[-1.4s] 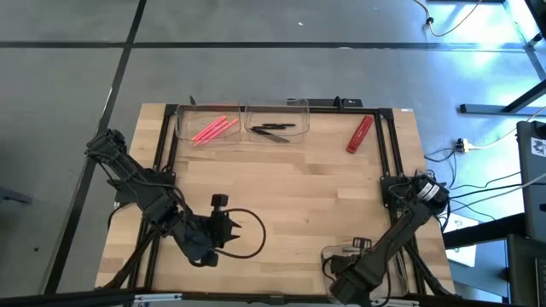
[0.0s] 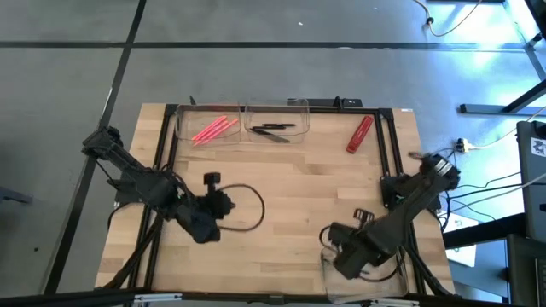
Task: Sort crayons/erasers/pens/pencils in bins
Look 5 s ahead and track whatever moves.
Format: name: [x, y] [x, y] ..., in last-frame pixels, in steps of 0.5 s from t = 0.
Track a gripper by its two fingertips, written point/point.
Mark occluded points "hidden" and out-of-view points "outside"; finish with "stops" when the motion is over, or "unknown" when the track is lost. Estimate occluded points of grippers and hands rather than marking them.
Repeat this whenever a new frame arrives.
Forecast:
robot's left gripper: [235, 207]/[235, 208] [219, 182]/[219, 182] [205, 171]/[205, 171] [192, 163]/[192, 163] [194, 167]/[194, 167] [204, 179]/[204, 179] [211, 181]/[211, 181] stops
robot's right gripper: [349, 243]/[349, 242] [350, 189]/[350, 189] [358, 183]/[358, 183] [364, 178]/[364, 178] [363, 178]/[363, 178] [353, 190]/[353, 190] [350, 193]/[350, 193] [350, 188]/[349, 186] stops

